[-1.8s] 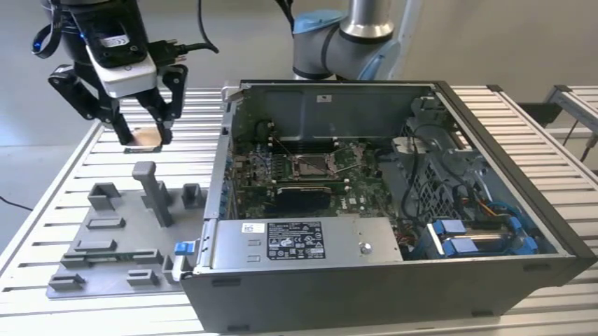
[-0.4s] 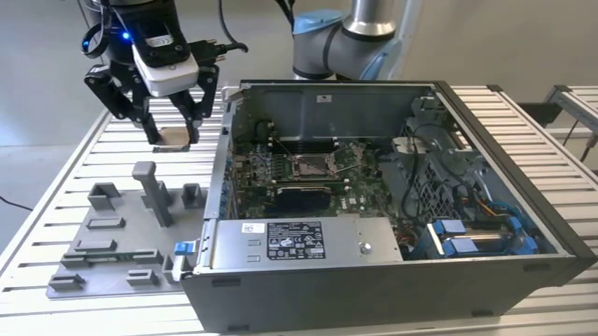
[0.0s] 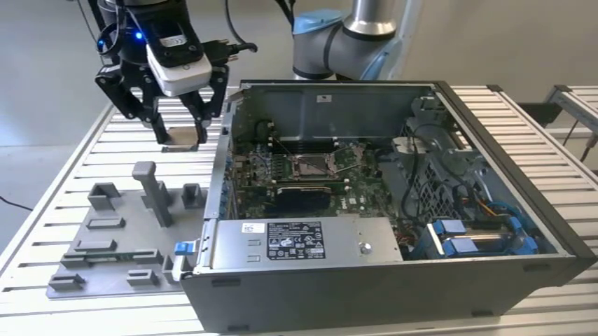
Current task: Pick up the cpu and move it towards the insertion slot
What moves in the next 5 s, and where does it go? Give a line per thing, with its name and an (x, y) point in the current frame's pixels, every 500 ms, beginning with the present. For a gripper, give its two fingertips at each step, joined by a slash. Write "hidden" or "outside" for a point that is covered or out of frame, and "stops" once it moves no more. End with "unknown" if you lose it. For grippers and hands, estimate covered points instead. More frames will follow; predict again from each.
square metallic CPU: (181, 138) (192, 138) (203, 138) (213, 137) (233, 137) (247, 136) (260, 136) (273, 136) (286, 136) (298, 135) (309, 135)
black two-finger gripper: (163, 140)/(203, 140) (173, 140)/(213, 140) (183, 140)/(224, 140) (193, 140)/(234, 139) (213, 139)/(253, 139) (227, 139)/(266, 139) (240, 139)/(280, 139) (254, 139)/(293, 139) (266, 139)/(305, 139) (278, 138)/(317, 138) (289, 138)/(327, 138)

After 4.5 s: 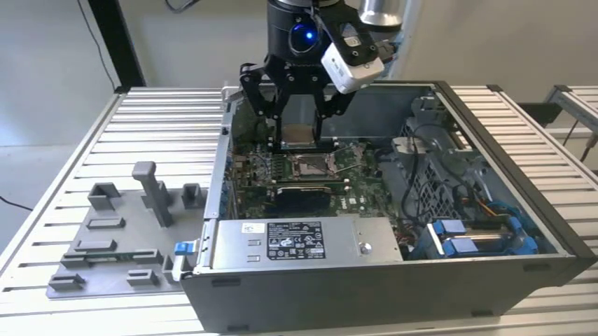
square metallic CPU: (298, 135) (309, 135) (320, 135) (331, 135) (340, 134) (346, 134) (346, 134) (345, 133) (344, 129) (342, 122) (340, 115)
black two-finger gripper: (278, 138)/(317, 138) (289, 138)/(327, 138) (300, 138)/(338, 138) (311, 137)/(348, 137) (321, 137)/(358, 137) (327, 137)/(364, 137) (327, 137)/(364, 137) (327, 135)/(363, 135) (326, 132)/(362, 132) (324, 124)/(359, 124) (322, 117)/(356, 117)

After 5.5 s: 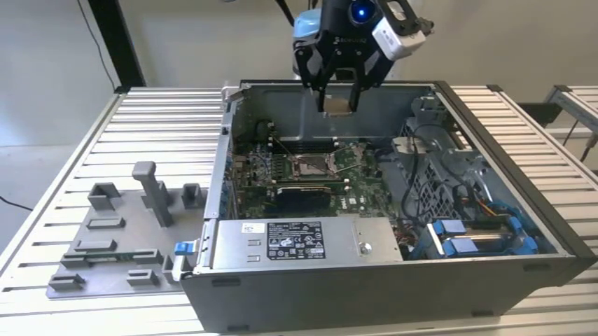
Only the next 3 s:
square metallic CPU: (337, 107) (334, 100) (332, 93) (329, 89) (325, 88) (322, 87) (319, 86)
black two-finger gripper: (320, 109)/(353, 109) (318, 102)/(350, 102) (316, 96)/(347, 96) (314, 91)/(344, 91) (310, 90)/(340, 90) (307, 89)/(336, 89) (304, 89)/(334, 89)

